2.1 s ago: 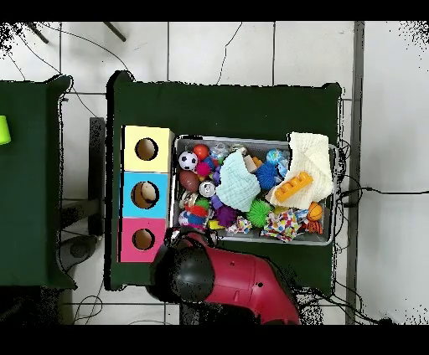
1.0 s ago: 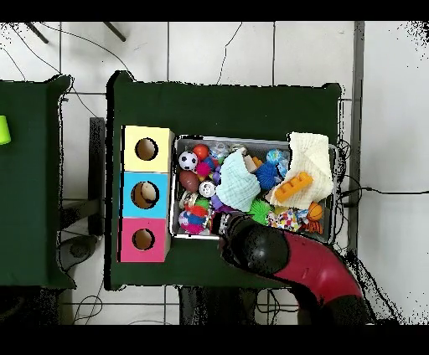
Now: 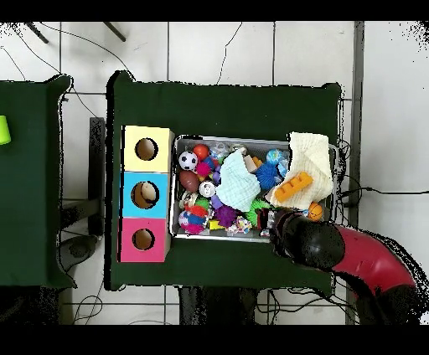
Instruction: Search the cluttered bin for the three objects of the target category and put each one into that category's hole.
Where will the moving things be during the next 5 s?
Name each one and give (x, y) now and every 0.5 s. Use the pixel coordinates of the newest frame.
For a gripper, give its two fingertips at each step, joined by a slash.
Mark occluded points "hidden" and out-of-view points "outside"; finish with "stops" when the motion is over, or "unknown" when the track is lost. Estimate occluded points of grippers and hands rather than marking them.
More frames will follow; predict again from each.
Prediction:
gripper: (265, 210)/(279, 211) (259, 214)/(273, 214) (261, 214)/(274, 213) (287, 215)/(299, 216) (293, 217)/(307, 217) (284, 211)/(298, 209) (273, 212)/(286, 210) (268, 220)/(281, 218) (270, 225)/(282, 223) (272, 228)/(284, 226) (268, 229)/(280, 227)

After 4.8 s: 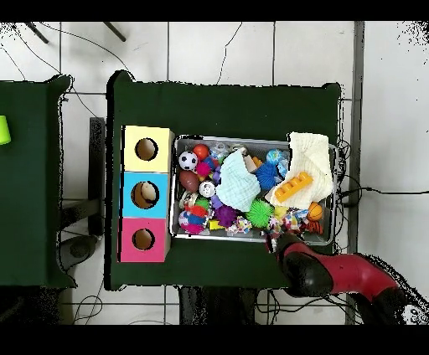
crumpled polka-dot paper: (282, 228) (279, 228) (279, 227) (280, 226) (277, 224) (255, 213) (209, 203) (187, 191) (175, 184) (170, 182) (166, 181)
gripper: (270, 228)/(282, 226) (264, 229)/(276, 226) (272, 224)/(272, 224) (275, 225)/(275, 225) (275, 224)/(275, 224) (248, 211)/(248, 211) (206, 204)/(206, 204) (181, 193)/(181, 193) (170, 182)/(170, 182) (167, 182)/(167, 182) (163, 182)/(163, 182)

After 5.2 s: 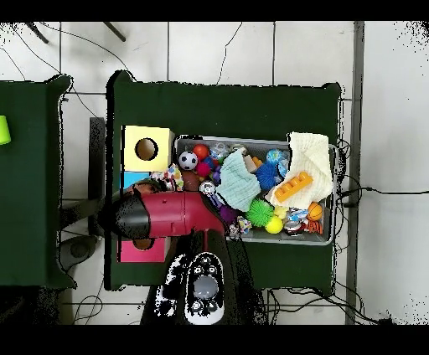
crumpled polka-dot paper: (165, 181) (162, 179) (160, 172) (152, 160) (141, 150) (137, 150) (143, 151) (148, 149) stops
gripper: (162, 181)/(162, 181) (159, 180)/(159, 180) (158, 172)/(158, 172) (147, 162)/(147, 162) (132, 148)/(132, 148) (130, 148)/(130, 148) (138, 150)/(138, 150) (146, 146)/(146, 146) (147, 146)/(147, 146) (148, 143)/(148, 143) (149, 142)/(149, 142)

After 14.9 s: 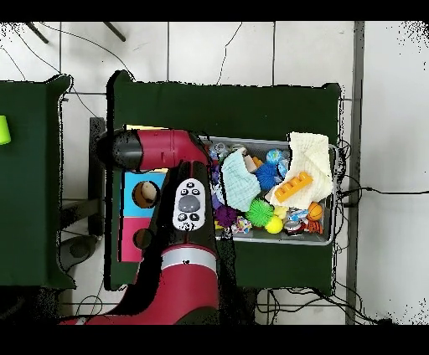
gripper: (156, 142)/(156, 142) (155, 142)/(155, 142) (154, 141)/(154, 141) (153, 142)/(153, 142) (153, 143)/(153, 143) (147, 143)/(155, 142) (146, 139)/(160, 138) (147, 136)/(161, 135) (159, 133)/(174, 133) (193, 129)/(209, 131) (210, 138)/(226, 141)

